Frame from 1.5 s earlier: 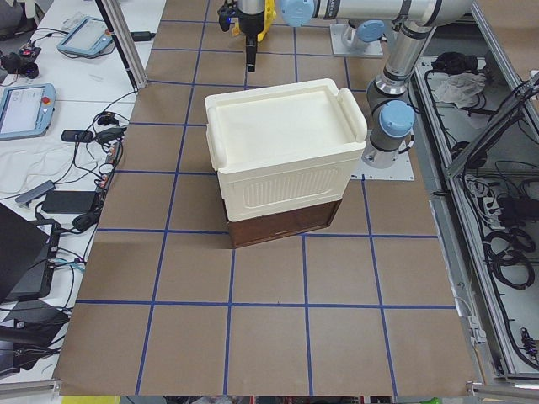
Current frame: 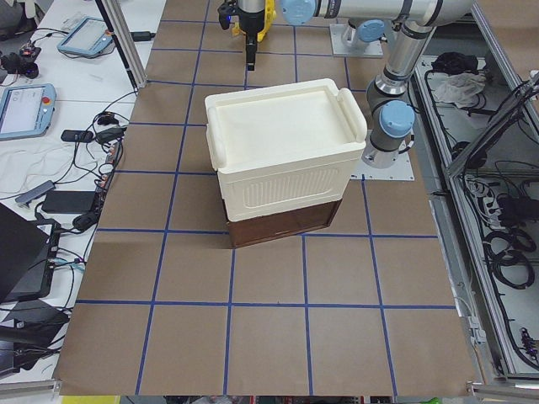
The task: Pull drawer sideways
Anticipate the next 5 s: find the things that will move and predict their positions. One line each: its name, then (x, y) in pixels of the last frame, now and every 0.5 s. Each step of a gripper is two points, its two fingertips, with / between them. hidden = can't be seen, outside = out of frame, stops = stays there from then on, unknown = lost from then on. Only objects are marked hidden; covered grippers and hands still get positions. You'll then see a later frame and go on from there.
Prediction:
black two-finger gripper: (251, 71)/(251, 66) (249, 78)/(249, 74) (248, 86)/(248, 81) (246, 95)/(246, 90) (243, 108)/(243, 103) (241, 121)/(240, 115) (241, 128)/(240, 122) (242, 135)/(241, 129) (243, 140)/(242, 134) stops

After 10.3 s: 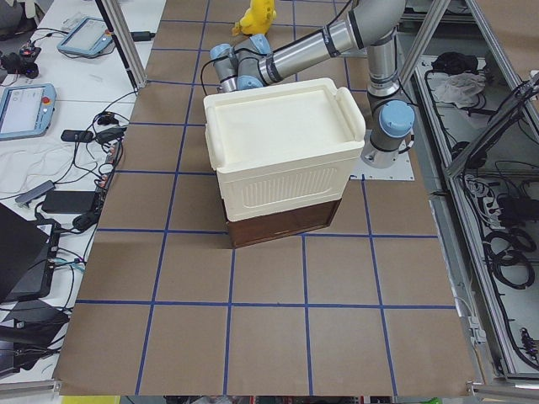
black two-finger gripper: (242, 134)/(241, 131) (241, 133)/(240, 130) (241, 132)/(240, 129) (240, 129)/(239, 127) (239, 127)/(238, 124) (239, 125)/(238, 122) stops

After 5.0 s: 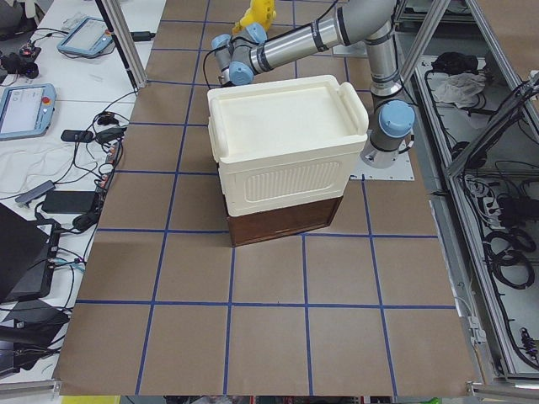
black two-finger gripper: (242, 121)/(241, 119) (243, 117)/(242, 115) (244, 114)/(243, 112) (244, 113)/(243, 110) (243, 114)/(242, 110) (243, 114)/(242, 108) (242, 112)/(241, 106) (241, 109)/(241, 104) (241, 104)/(240, 99) (243, 90)/(242, 84) (244, 75)/(243, 70)

